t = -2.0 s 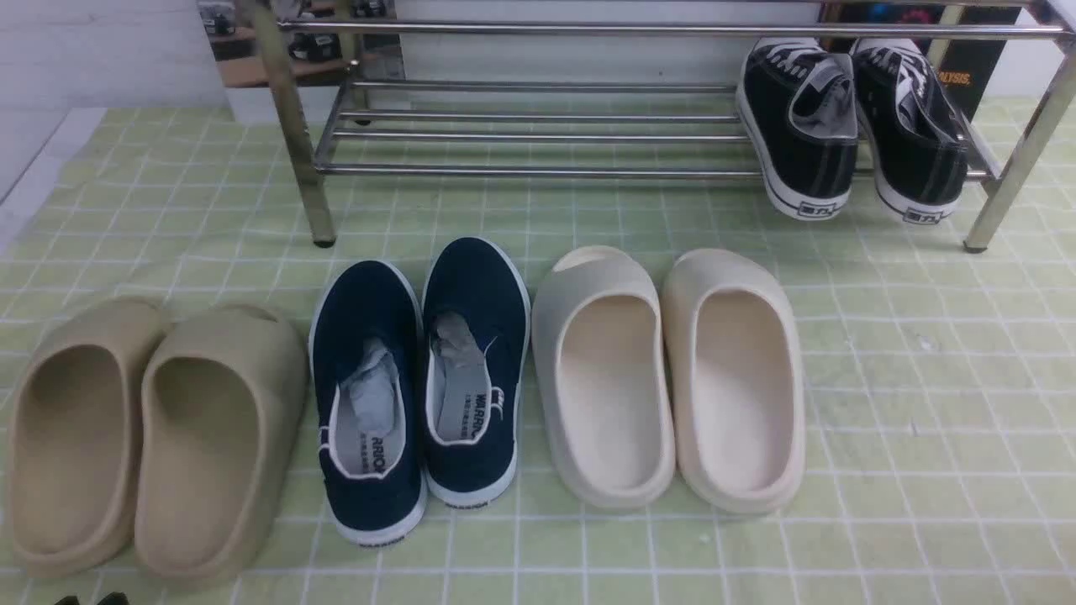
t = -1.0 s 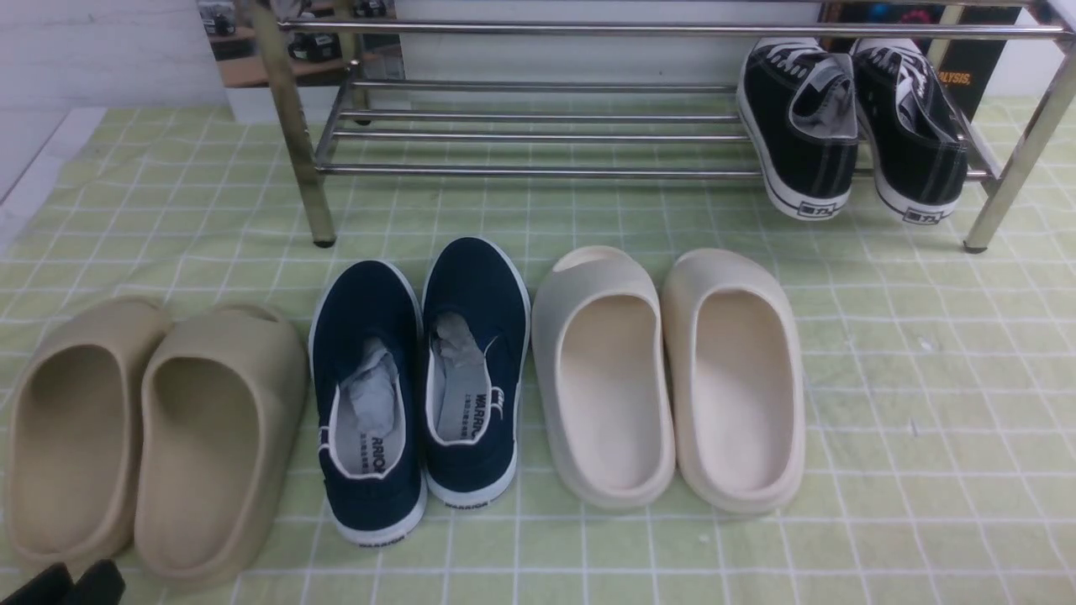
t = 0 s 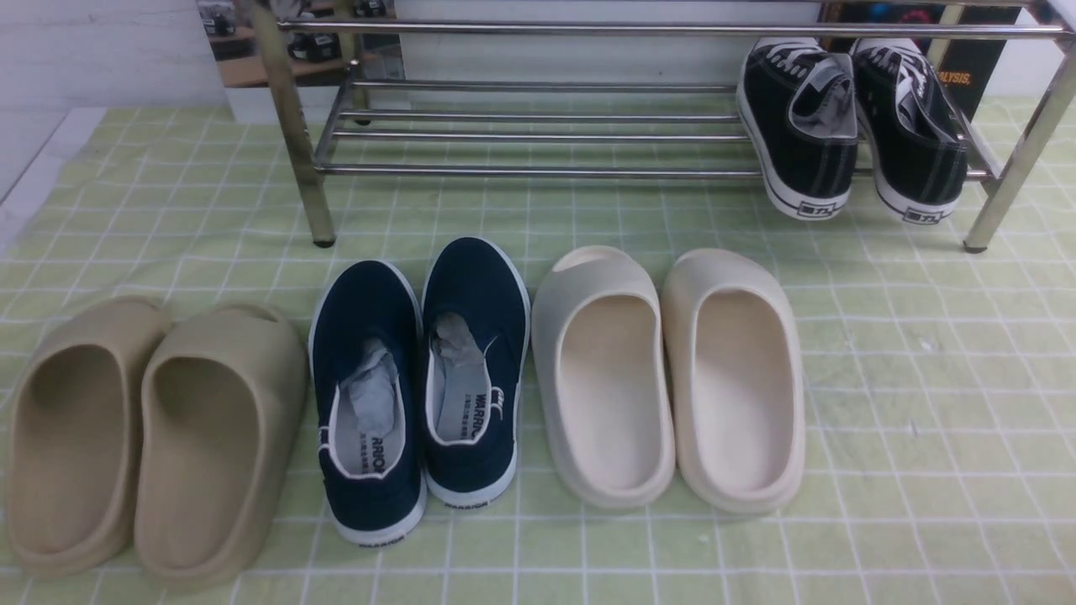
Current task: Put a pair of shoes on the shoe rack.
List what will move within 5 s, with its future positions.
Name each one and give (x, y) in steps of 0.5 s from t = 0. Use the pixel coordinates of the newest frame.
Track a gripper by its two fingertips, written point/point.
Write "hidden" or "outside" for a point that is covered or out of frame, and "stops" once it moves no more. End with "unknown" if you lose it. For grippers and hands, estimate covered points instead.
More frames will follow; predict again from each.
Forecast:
navy canvas shoe: (368, 400) (368, 400) (368, 400) (368, 400) (372, 400) (395, 301) (419, 202) (439, 150) (442, 128) stops
robot's left gripper: outside outside (239, 413)/(239, 413) (352, 427)/(380, 420) (340, 430)/(368, 422) (323, 310)/(325, 310) (402, 185)/(404, 185) (415, 156)/(417, 156) (418, 124)/(434, 121) (401, 93)/(443, 81) (403, 48)/(426, 43)

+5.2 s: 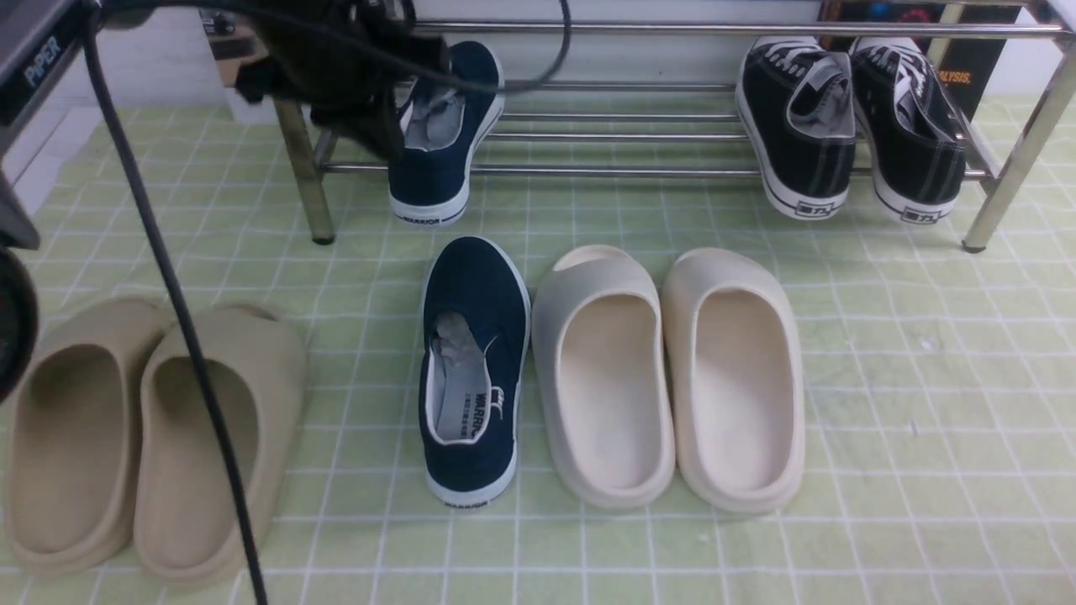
navy canvas shoe: (474, 370) (474, 370) (474, 370) (474, 370) (474, 370) (474, 370) (482, 256) (553, 160) (562, 127) (557, 108) (559, 124)
robot's left gripper: (414, 141)/(418, 140) (440, 223)/(440, 223) (444, 176)/(444, 176) (412, 295)/(425, 293) (438, 353)/(483, 347) (440, 380)/(473, 376) (442, 267)/(445, 266) (546, 179)/(549, 179) (540, 155)/(542, 154) (548, 107)/(550, 106) (533, 87)/(576, 74)

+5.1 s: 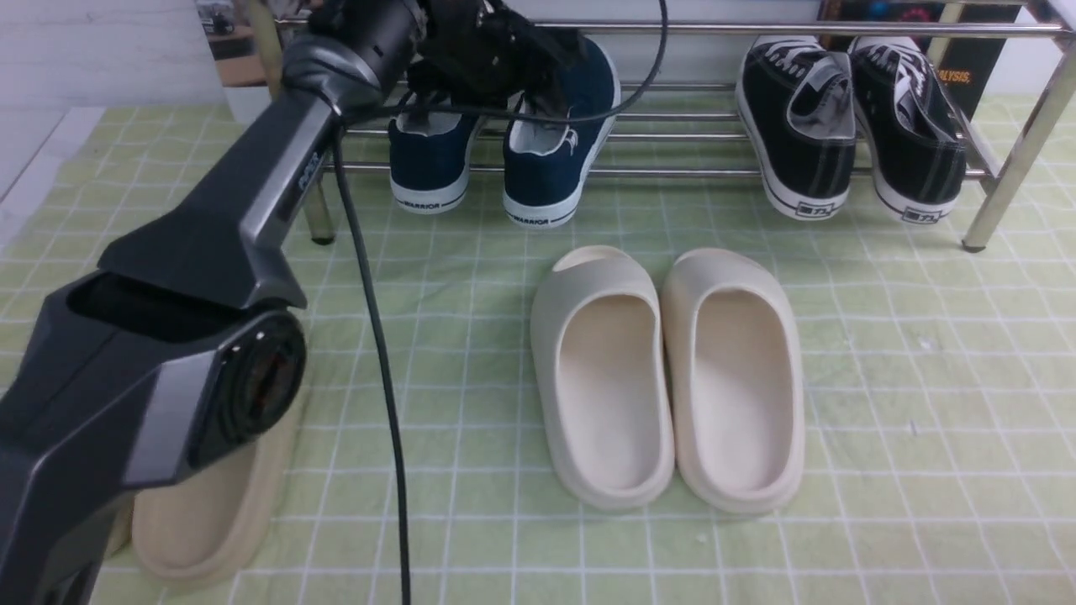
robot's left gripper: (529, 89)/(573, 76) (521, 95)/(521, 95) (547, 193)/(547, 193) (533, 199)/(534, 199) (454, 204)/(454, 204) (502, 169)/(502, 169) (349, 5)/(349, 5) (104, 267)/(104, 267) (169, 553)/(169, 553) (88, 595)/(88, 595) outside

